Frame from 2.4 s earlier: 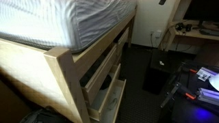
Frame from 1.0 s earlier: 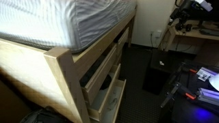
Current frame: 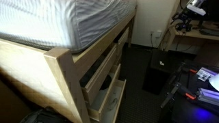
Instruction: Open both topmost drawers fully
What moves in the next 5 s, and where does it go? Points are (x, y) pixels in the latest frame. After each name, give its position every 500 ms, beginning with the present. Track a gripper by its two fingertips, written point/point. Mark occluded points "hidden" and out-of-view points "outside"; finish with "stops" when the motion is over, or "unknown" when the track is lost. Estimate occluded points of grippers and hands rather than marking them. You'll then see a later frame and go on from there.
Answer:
gripper: (180, 28)/(172, 25) (179, 24)/(171, 20) (167, 24)/(159, 21) (154, 24)/(148, 20) (148, 25)/(143, 20) (145, 28)/(140, 24) (139, 38)/(134, 33) (133, 37)/(126, 33) (133, 38)/(127, 35) (130, 41)/(124, 39) (130, 34)/(124, 31)

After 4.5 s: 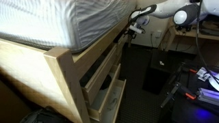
light wooden drawer with red clothing: (116, 41) (116, 41) (116, 41) (116, 41) (116, 41) (116, 41) (116, 41) (116, 41) (117, 41) (119, 41) (121, 42)
gripper: (130, 41)/(124, 38) (130, 34)/(124, 31) (127, 37)/(122, 32) (129, 42)/(123, 39) (129, 40)/(123, 37) (129, 40)/(123, 37) (126, 41)/(120, 37) (125, 43)/(119, 39) (125, 45)/(118, 42) (129, 47)/(122, 46) (133, 47)/(126, 47)

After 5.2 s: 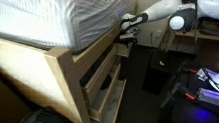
gripper: (135, 47)/(128, 48) (147, 45)/(140, 48) (150, 40)/(142, 43) (144, 33)/(136, 34) (138, 42)/(131, 41) (142, 40)/(135, 41) (150, 37)/(142, 40) (148, 39)/(139, 41) (143, 43)/(135, 45) (143, 42)/(135, 44) (143, 33)/(135, 35)

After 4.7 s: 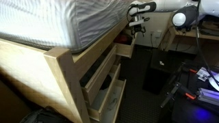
gripper: (143, 37)/(135, 39) (141, 36)/(134, 37) (139, 44)/(131, 44) (141, 45)/(133, 46) (148, 45)/(140, 49) (150, 43)/(142, 48) (139, 41)/(131, 43) (130, 41)/(121, 43) (129, 42)/(121, 44) (127, 43)/(120, 45) (127, 43)/(119, 45)

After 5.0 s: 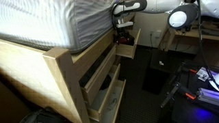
gripper: (127, 43)/(119, 45) (128, 43)/(120, 45) (128, 43)/(119, 45) (132, 43)/(123, 46) (135, 42)/(126, 45) (128, 45)/(119, 47) stops

